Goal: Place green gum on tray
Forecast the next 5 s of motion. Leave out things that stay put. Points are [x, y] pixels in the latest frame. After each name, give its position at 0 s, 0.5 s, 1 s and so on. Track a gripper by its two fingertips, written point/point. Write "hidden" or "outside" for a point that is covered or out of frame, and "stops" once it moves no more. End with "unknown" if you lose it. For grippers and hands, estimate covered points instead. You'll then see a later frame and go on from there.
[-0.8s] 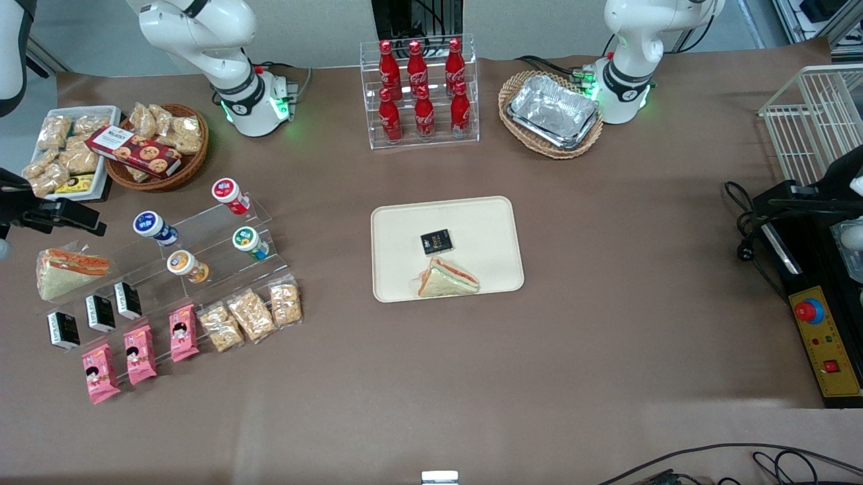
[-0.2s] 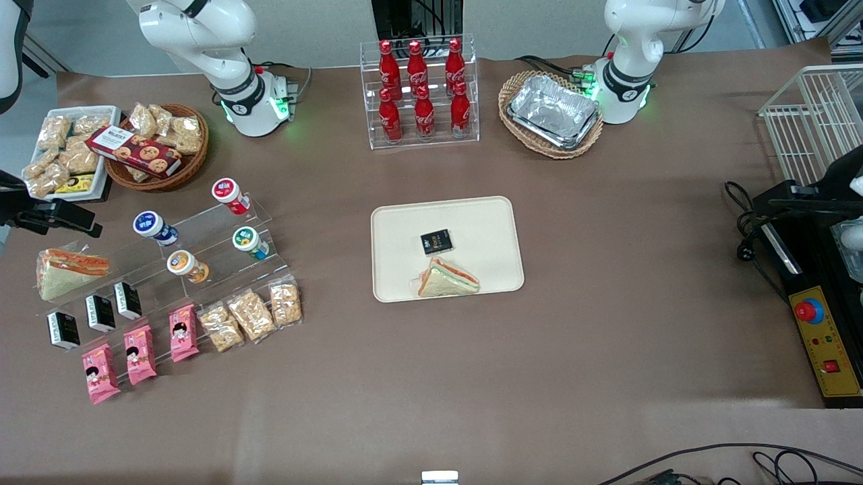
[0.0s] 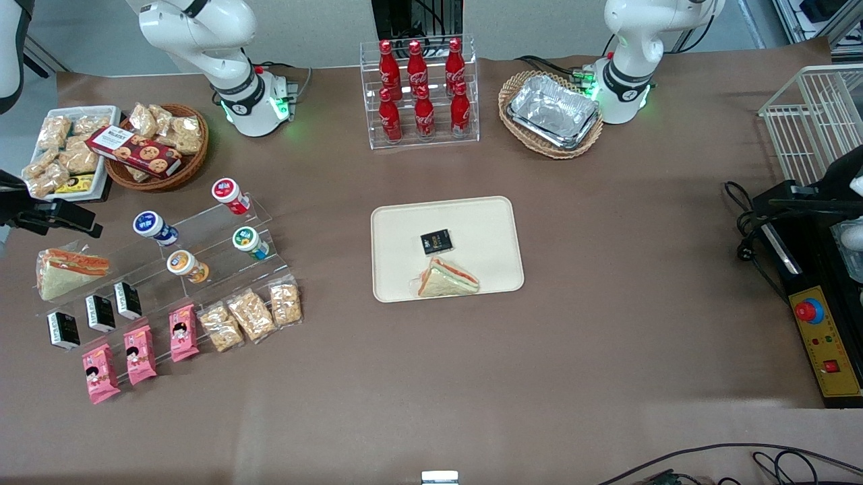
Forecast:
green-lidded gum bottle: [251, 243] [251, 243] [251, 243] [251, 243] [251, 243] [251, 243] [251, 243] [251, 243] [251, 243] [247, 243] [221, 242]
gripper: [51, 230]/[99, 233] [63, 227]/[111, 228] [146, 200]/[193, 201] [163, 186]/[208, 187] [189, 221]/[231, 222] [216, 243]/[253, 244] [224, 246]/[260, 247] [229, 245]/[263, 245] [237, 244]/[264, 244] [239, 244]/[262, 244] [208, 241]/[233, 239]

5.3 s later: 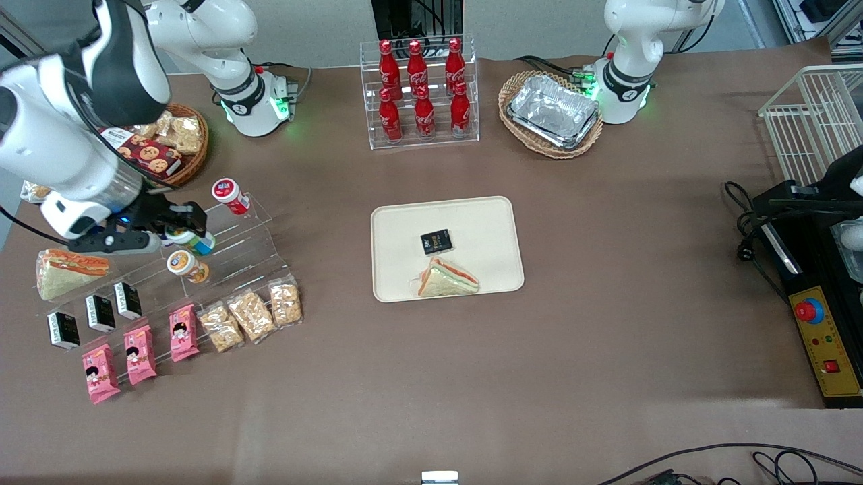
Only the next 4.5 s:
green-lidded gum bottle: [194, 238] [253, 217] [312, 202] [364, 218] [382, 230] [388, 226] hidden hidden hidden [386, 224]
gripper: [177, 235]/[204, 234] [206, 211]/[235, 209] [298, 194]/[325, 194] [353, 213]/[376, 213] [373, 228]/[393, 228] [380, 224]/[403, 223] [375, 226]/[409, 225] [326, 236]/[366, 237] [203, 257]/[251, 262] [81, 259]/[133, 263]

